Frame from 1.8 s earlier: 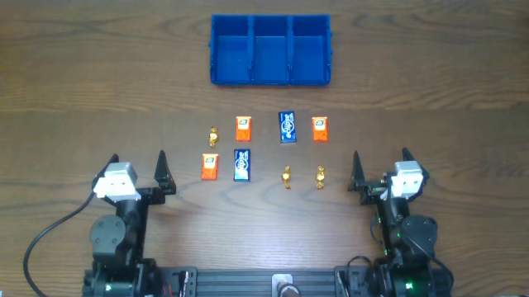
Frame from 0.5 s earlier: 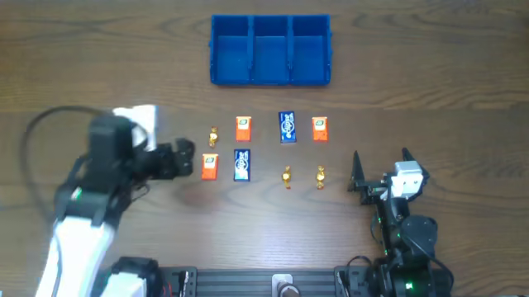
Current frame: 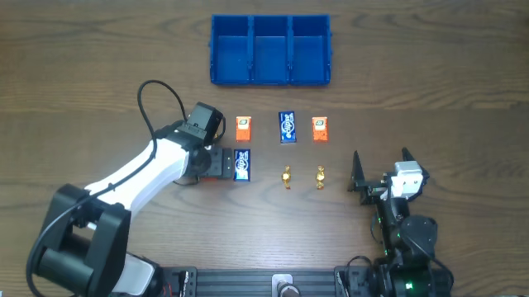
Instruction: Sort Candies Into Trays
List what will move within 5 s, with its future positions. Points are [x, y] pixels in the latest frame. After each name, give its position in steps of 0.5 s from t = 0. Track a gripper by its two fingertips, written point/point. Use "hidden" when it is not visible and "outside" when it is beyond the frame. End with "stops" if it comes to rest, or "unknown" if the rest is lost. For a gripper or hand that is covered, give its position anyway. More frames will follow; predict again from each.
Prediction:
orange Tic Tac packet: [210, 167] [210, 167] hidden hidden hidden [234, 67] [234, 67] [234, 67] hidden [233, 68] [233, 68]
orange Tic Tac packet: [243, 129] [243, 129] [243, 129] hidden hidden hidden hidden hidden hidden [238, 63] [238, 63]
robot's left gripper: [197, 160]/[232, 162] [208, 161]/[224, 161] [219, 74]/[234, 73] [232, 36]/[244, 35] [229, 38]/[266, 37] [239, 130]/[267, 129] [248, 131]/[259, 131] [219, 22]/[233, 20] [224, 41]/[254, 40] [321, 110]/[354, 113] [318, 128]/[347, 129]

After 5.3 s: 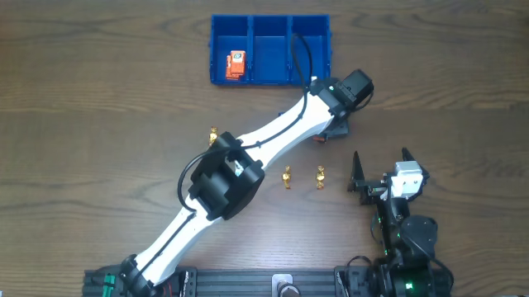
orange Tic Tac packet: [320, 129] hidden hidden hidden [226, 67] stops
robot's left gripper: [316, 126]/[340, 126] [323, 129]/[334, 128] [267, 29]/[282, 26] [232, 47]/[245, 47] outside [85, 132]/[137, 128] [120, 149]/[163, 148] stops
robot's right gripper: [357, 152]/[402, 148] [357, 152]/[402, 148] [357, 152]/[402, 148] [357, 152]/[402, 148] [357, 152]/[402, 148] [357, 152]/[402, 148] [357, 152]/[402, 148] [357, 152]/[402, 148] [345, 128]/[389, 123] [226, 158]/[264, 150] [230, 166]/[260, 166]

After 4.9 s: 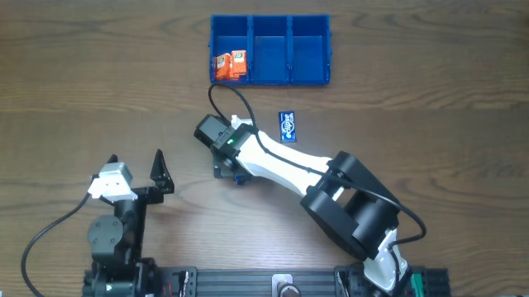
blue Eclipse packet: [242, 165] [246, 166] hidden hidden hidden [271, 61] stops
blue Eclipse packet: [287, 127] [287, 127] [287, 127] [287, 127] [287, 127] [287, 127] hidden hidden hidden [279, 64] [279, 64]
robot's right gripper: [228, 166]/[263, 165] [243, 165]/[254, 165] [264, 19]/[277, 19] [257, 37]/[283, 37] [271, 101]/[304, 98] [276, 125]/[296, 125] [280, 113]/[292, 113] [264, 36]/[276, 36] [256, 38]/[281, 39] [192, 114]/[222, 107] [207, 136]/[228, 133]

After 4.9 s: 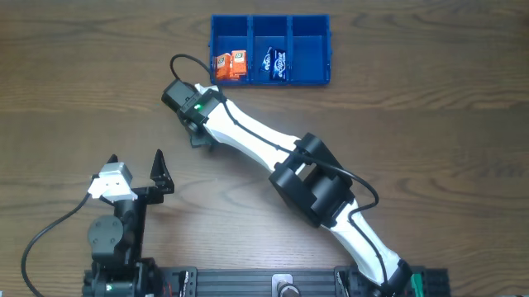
gold-wrapped candy: hidden hidden hidden [286, 177] [286, 177] [286, 177] hidden hidden hidden [298, 72] [300, 68]
robot's right gripper: [205, 136]/[230, 132] [211, 138]/[226, 136] [218, 137]/[224, 137] [311, 23]/[318, 24] [306, 38]/[324, 40] [279, 98]/[308, 98] [274, 172]/[300, 172] [282, 177]/[290, 177] [297, 101]/[304, 102] [307, 35]/[320, 36] [311, 136]/[338, 137]

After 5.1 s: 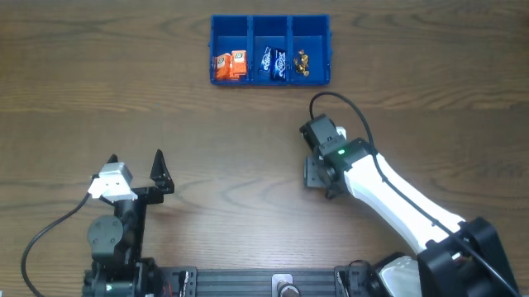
robot's right gripper: [312, 172]/[338, 173] [310, 173]/[332, 175] [320, 175]/[326, 176] [320, 8]/[327, 8] [302, 27]/[331, 28] [382, 128]/[429, 134] [358, 151]/[402, 148] stops

